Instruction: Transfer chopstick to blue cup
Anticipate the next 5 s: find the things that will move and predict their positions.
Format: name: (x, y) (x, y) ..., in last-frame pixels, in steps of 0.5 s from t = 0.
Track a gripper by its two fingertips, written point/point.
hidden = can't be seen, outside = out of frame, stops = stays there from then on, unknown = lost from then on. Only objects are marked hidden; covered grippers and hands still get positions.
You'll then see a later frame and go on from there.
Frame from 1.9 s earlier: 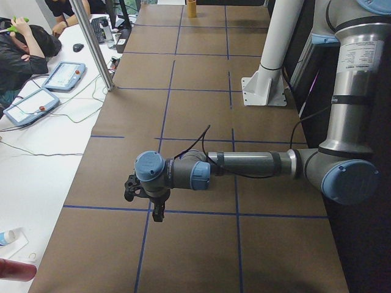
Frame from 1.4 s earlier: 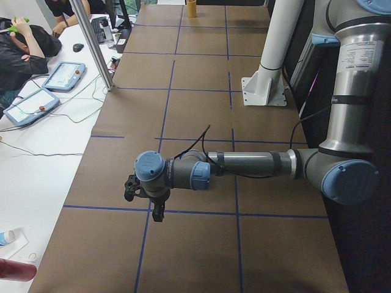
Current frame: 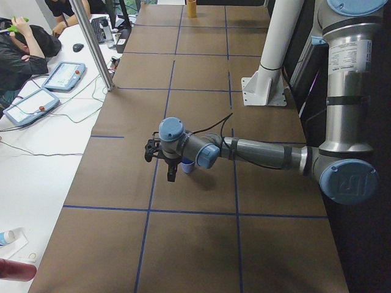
blue cup: (188, 163) (188, 163) (188, 163) (188, 157) (188, 129) (189, 102) (190, 86) stops
robot's left gripper: (172, 179)/(175, 161) (185, 174)/(187, 156) (189, 175)/(191, 158) (190, 171)/(190, 163) (187, 158)/(187, 157) (182, 110)/(182, 110) (194, 81)/(194, 81) (192, 83)/(192, 83) (193, 85)/(192, 84) (193, 86)/(193, 82) (188, 87)/(187, 75)

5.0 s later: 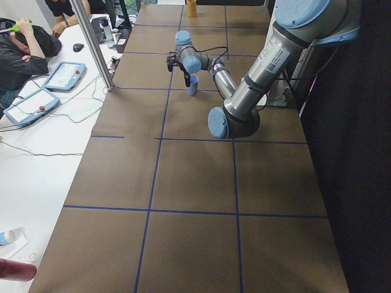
robot's left gripper: (188, 87)/(187, 75) (182, 94)/(184, 82) (177, 109)/(181, 96) (173, 119)/(179, 106) stops
robot's right gripper: (192, 1)/outside outside outside outside outside outside (185, 0)/outside outside outside outside outside

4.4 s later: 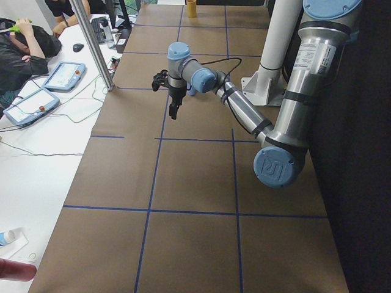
pink chopstick: hidden hidden hidden hidden hidden (180, 44) (181, 58) (181, 69) (183, 73) (185, 77) (185, 77)
robot's left gripper: (174, 119)/(180, 106) (174, 120)/(180, 107) (171, 124)/(177, 111) (155, 141)/(165, 127) (149, 167)/(161, 151) (152, 172)/(163, 156) (153, 175)/(165, 159) stops
robot's right gripper: outside outside outside outside (161, 7)/(161, 7) (171, 34)/(171, 33) (169, 51)/(170, 50) (171, 58)/(171, 57) (175, 62)/(176, 60) (175, 54)/(177, 46) (174, 20)/(174, 13)

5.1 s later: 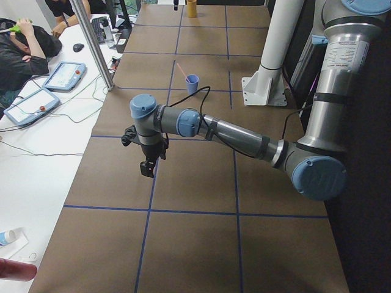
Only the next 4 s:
robot's left gripper: (152, 177)/(163, 160) (152, 179)/(163, 162) (157, 188)/(167, 170) (165, 209)/(172, 188) (174, 224)/(180, 202) (176, 220)/(182, 198) stops
robot's right gripper: (176, 13)/(176, 7) (188, 3)/outside (192, 6)/(190, 1) (194, 5)/(193, 2) stops

